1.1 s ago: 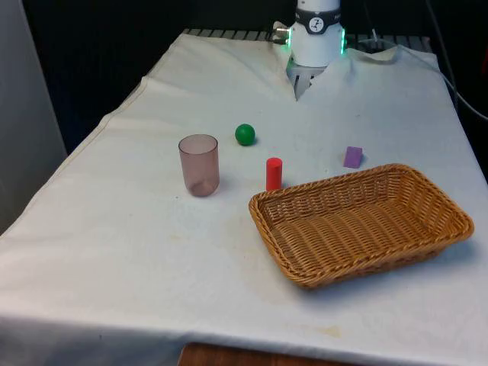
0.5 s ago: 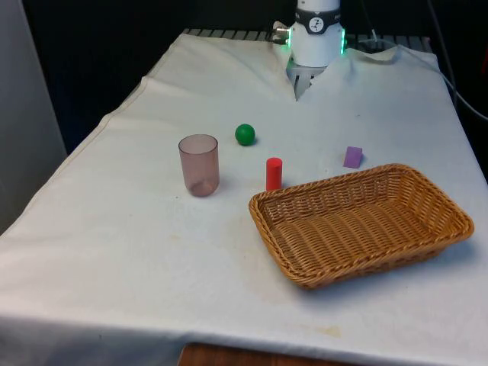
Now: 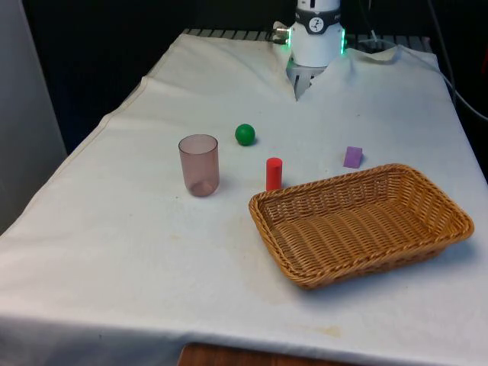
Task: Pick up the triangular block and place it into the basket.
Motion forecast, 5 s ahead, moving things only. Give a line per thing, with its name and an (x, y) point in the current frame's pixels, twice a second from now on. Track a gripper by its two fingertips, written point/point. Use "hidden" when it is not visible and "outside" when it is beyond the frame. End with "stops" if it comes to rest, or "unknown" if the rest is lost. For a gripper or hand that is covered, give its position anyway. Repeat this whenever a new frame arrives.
black two-finger gripper: (313, 6)/(369, 9) (327, 24)/(384, 28) (334, 44)/(389, 49) (338, 66)/(392, 71) (341, 88)/(394, 93) (340, 109)/(392, 114) (336, 127)/(387, 130) (335, 133)/(384, 138) (332, 140)/(380, 146) (331, 144)/(379, 151) (342, 152)/(365, 156)

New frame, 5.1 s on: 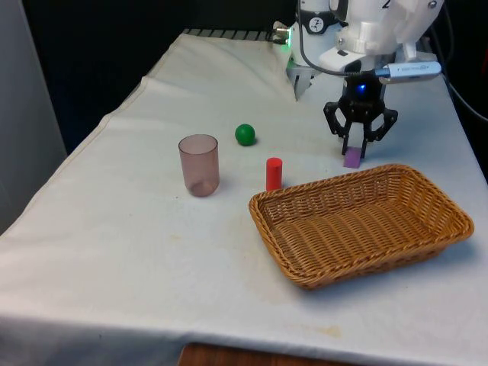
purple triangular block: (352, 157) (355, 149) (360, 135) (365, 127) (369, 142) (372, 158) (359, 196) (354, 216) (346, 227) stops
black two-finger gripper: (344, 153)/(362, 157) (346, 146)/(365, 149) (351, 131)/(371, 134) (355, 122)/(377, 126) (358, 138)/(381, 142) (361, 153)/(386, 158) (348, 190)/(373, 196) (342, 211)/(367, 217) (333, 205)/(387, 218) (335, 195)/(398, 211) (339, 178)/(407, 192)

